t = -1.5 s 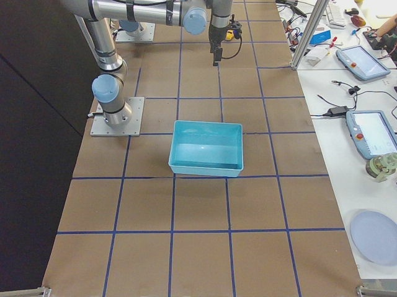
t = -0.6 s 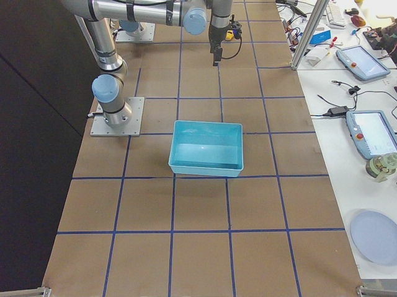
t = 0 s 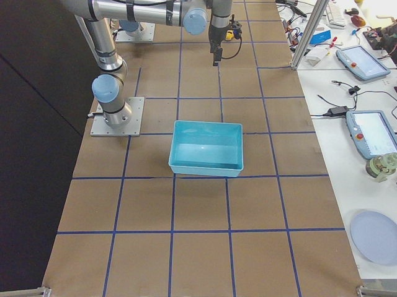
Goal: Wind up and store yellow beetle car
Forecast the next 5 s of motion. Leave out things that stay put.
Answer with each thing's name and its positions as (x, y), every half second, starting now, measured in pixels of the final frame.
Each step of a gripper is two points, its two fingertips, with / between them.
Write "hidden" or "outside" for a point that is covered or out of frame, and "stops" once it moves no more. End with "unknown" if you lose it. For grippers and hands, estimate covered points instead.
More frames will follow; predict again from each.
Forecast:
robot's left gripper: outside outside outside outside outside outside (233, 4)/(220, 1) (235, 12)/(222, 9) (237, 19)/(225, 16) (238, 26)/(226, 24) (234, 32)/(222, 29)

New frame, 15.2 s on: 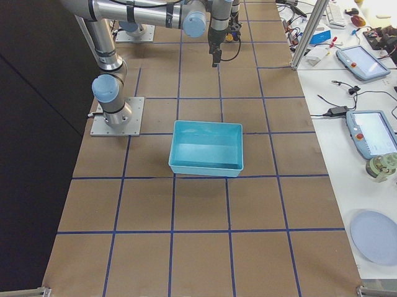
robot's left gripper: (232, 38)/(227, 37) (233, 36)/(227, 35) (233, 35)/(227, 34) (233, 34)/(228, 33) (233, 32)/(228, 31) (234, 31)/(228, 29) (235, 29)/(229, 28) (235, 28)/(229, 26) (235, 27)/(230, 25) (235, 26)/(229, 25) (238, 25)/(227, 23)

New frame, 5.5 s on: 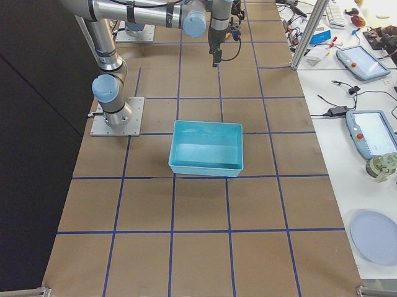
yellow beetle toy car: (226, 35) (212, 53) (199, 70) (185, 89) (172, 108) (165, 117) stops
robot's left gripper: (238, 25)/(227, 22) (238, 25)/(227, 22) (238, 25)/(227, 22) (238, 25)/(227, 22) (238, 22)/(227, 20) (238, 16)/(226, 14) (240, 8)/(228, 10) outside/(229, 5) outside outside outside/(213, 1)
robot's right gripper: (211, 54)/(214, 67) (211, 54)/(214, 67) (211, 54)/(214, 67) (211, 54)/(214, 67) (211, 54)/(215, 66) (211, 54)/(214, 66) (210, 55)/(213, 67) (195, 59)/(200, 71) (181, 67)/(189, 78) (180, 73)/(189, 84) (177, 80)/(188, 89)

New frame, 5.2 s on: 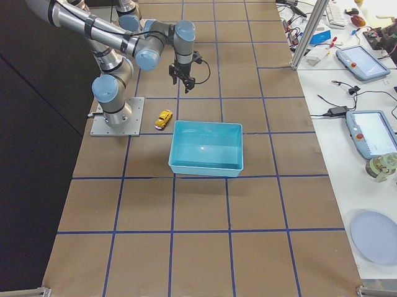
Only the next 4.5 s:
robot's right gripper: (175, 84)/(186, 92) (167, 96)/(179, 104) (162, 99)/(173, 107) (163, 103)/(175, 110) (161, 108)/(172, 115) (160, 110)/(172, 117) (160, 112)/(172, 119) stops

